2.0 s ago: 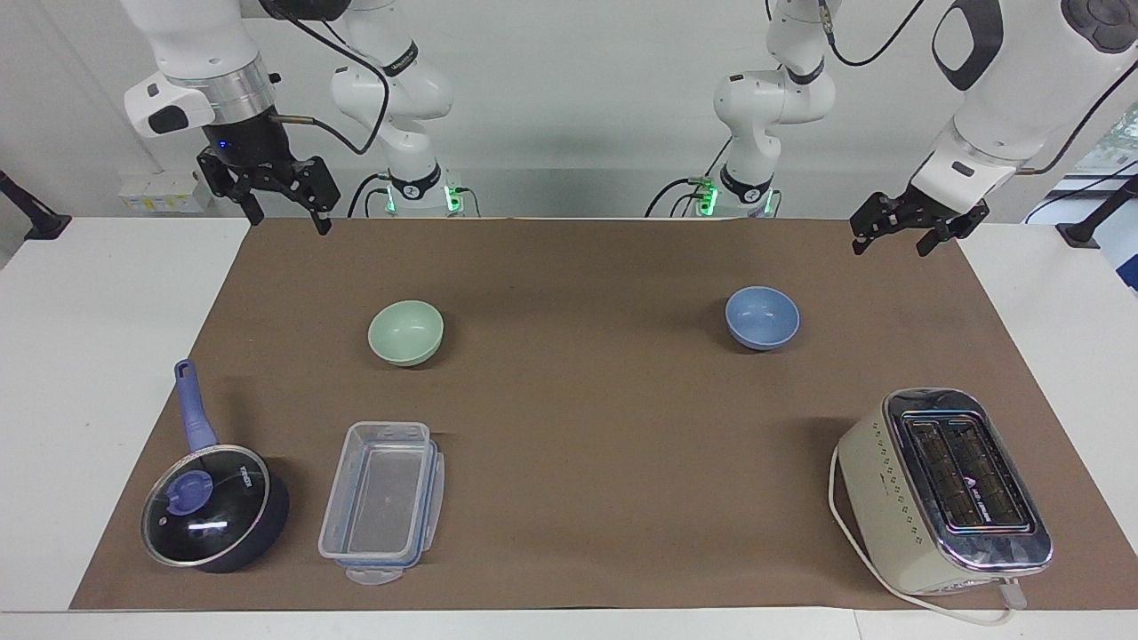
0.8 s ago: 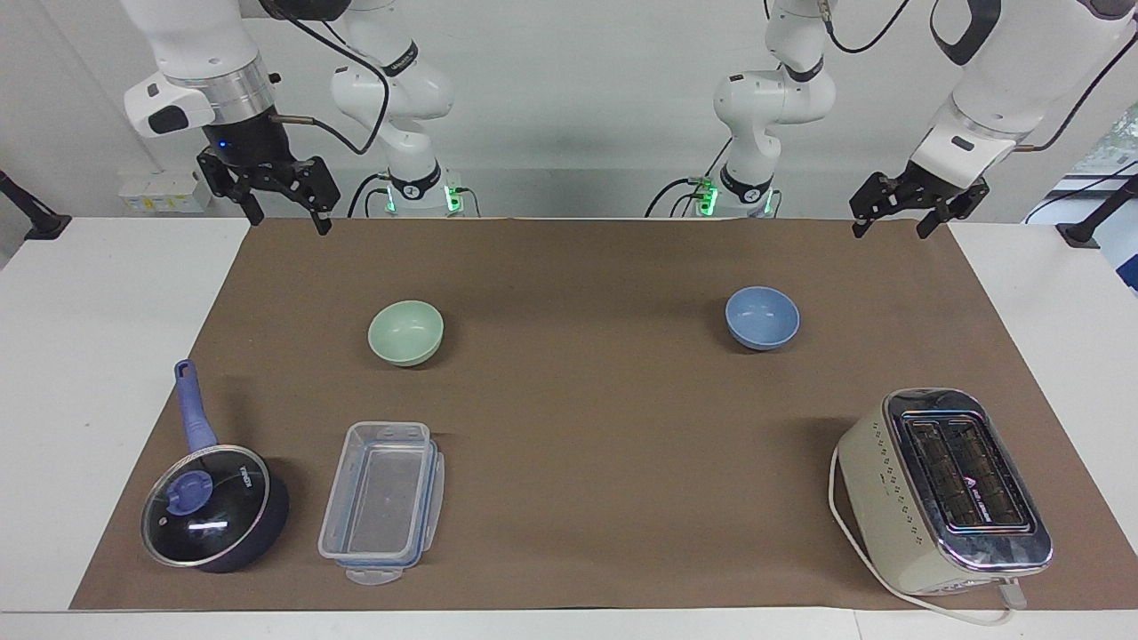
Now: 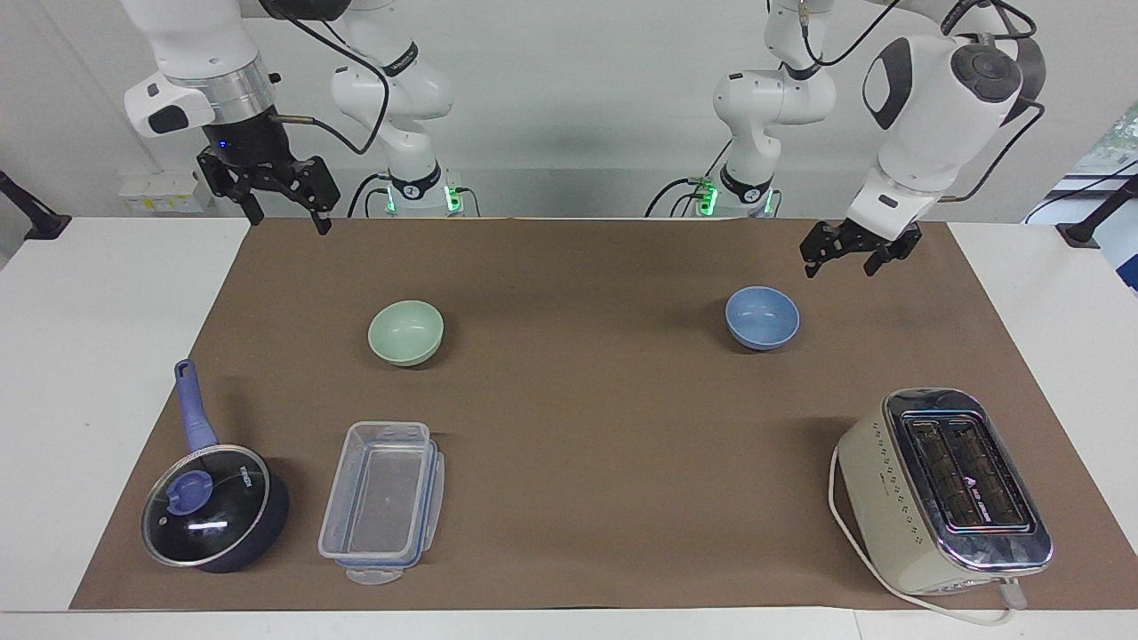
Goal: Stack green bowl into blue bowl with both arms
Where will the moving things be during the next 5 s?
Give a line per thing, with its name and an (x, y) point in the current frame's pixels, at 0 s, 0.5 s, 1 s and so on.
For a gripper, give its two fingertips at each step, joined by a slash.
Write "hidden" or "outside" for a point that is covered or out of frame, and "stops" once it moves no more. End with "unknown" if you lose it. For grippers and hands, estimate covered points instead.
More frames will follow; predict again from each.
blue bowl: (761, 318) (761, 318) (761, 318) (761, 318) (761, 318) (761, 320) (773, 303) (769, 294) (709, 286) (664, 285) (629, 301)
robot's left gripper: (812, 274)/(867, 271) (794, 284)/(845, 281) (795, 296)/(842, 293) (779, 313)/(822, 310) (776, 324)/(800, 321) (787, 323)/(790, 323) (800, 309)/(802, 308) (800, 298)/(802, 297) (736, 290)/(738, 290) (673, 299)/(676, 299) (638, 316)/(640, 316)

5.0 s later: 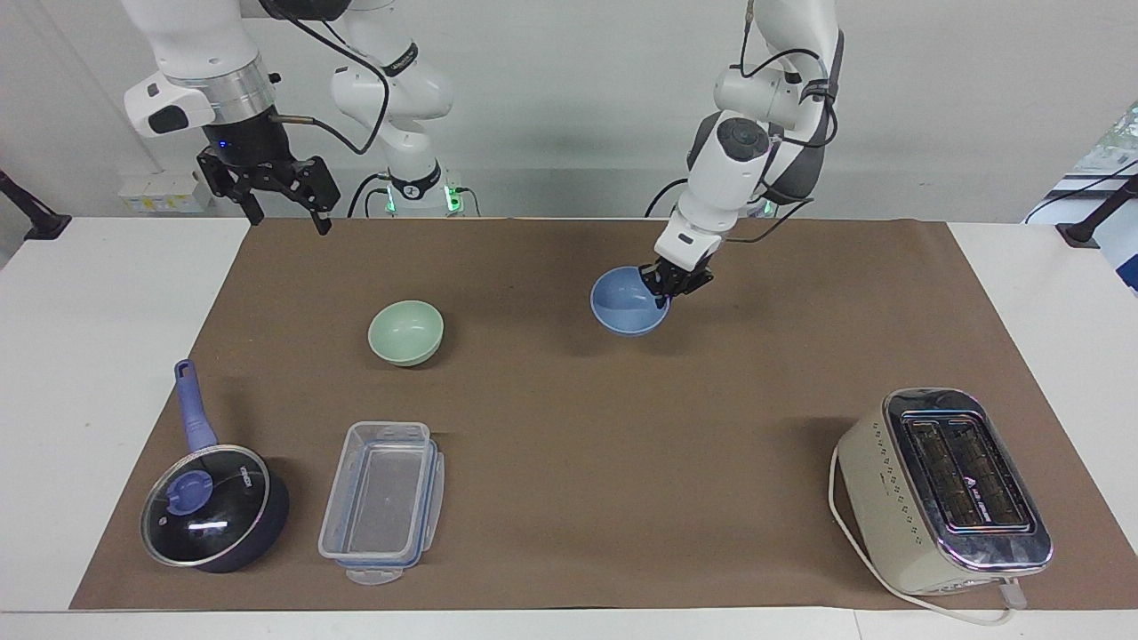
blue bowl: (629, 300) (612, 308) stops
robot's left gripper: (639, 316)/(641, 316) (629, 317)/(640, 316) (628, 315)/(672, 312) (676, 298)/(723, 294) (758, 300)/(807, 298) (852, 283)/(909, 282) (882, 265)/(944, 263) (891, 259)/(955, 256) stops
robot's right gripper: (261, 222)/(324, 231) (261, 222)/(324, 231) (261, 222)/(324, 231) (261, 222)/(324, 231) (261, 222)/(324, 231) (261, 222)/(324, 231) (261, 222)/(324, 231) (262, 220)/(325, 229) (267, 218)/(329, 227) (301, 273)/(356, 281) (339, 321)/(386, 329)

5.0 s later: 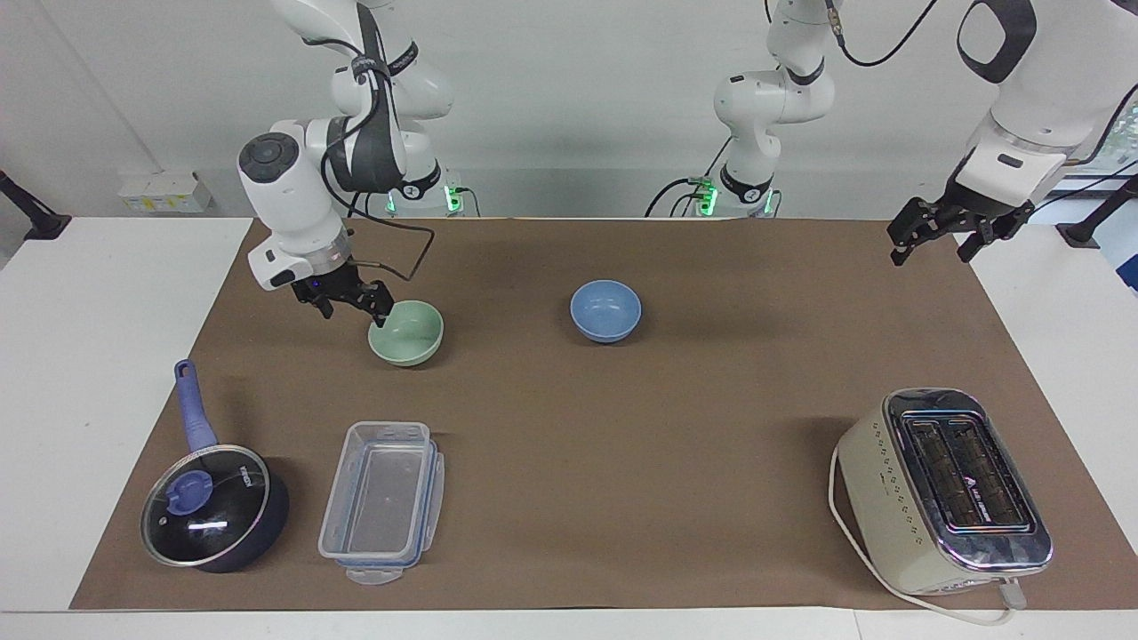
green bowl: (405, 332) (405, 332) (405, 332) (407, 331) (428, 316) (489, 285) (573, 270) (597, 293) (602, 289) (605, 290) (606, 301)
robot's right gripper: (339, 321)/(386, 329) (348, 324)/(394, 328) (363, 326)/(391, 328) (377, 328)/(380, 328) (411, 299)/(414, 299) (503, 271)/(505, 271) (547, 278)/(549, 277) (560, 296)/(562, 296) (569, 289)/(572, 289) (569, 293)/(571, 293) (571, 302)/(573, 302)

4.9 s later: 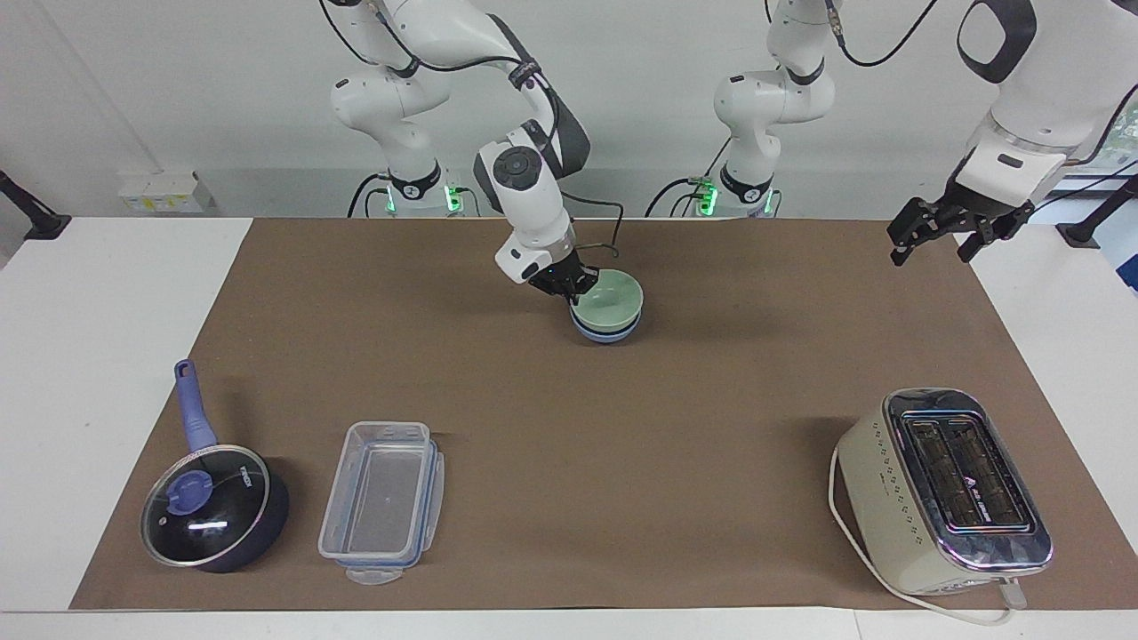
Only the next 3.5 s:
robot's right gripper: (571, 301)/(573, 301) (567, 304)/(575, 304) (551, 299)/(588, 298) (457, 284)/(507, 284) (311, 257)/(371, 261) (253, 209)/(315, 219) stops

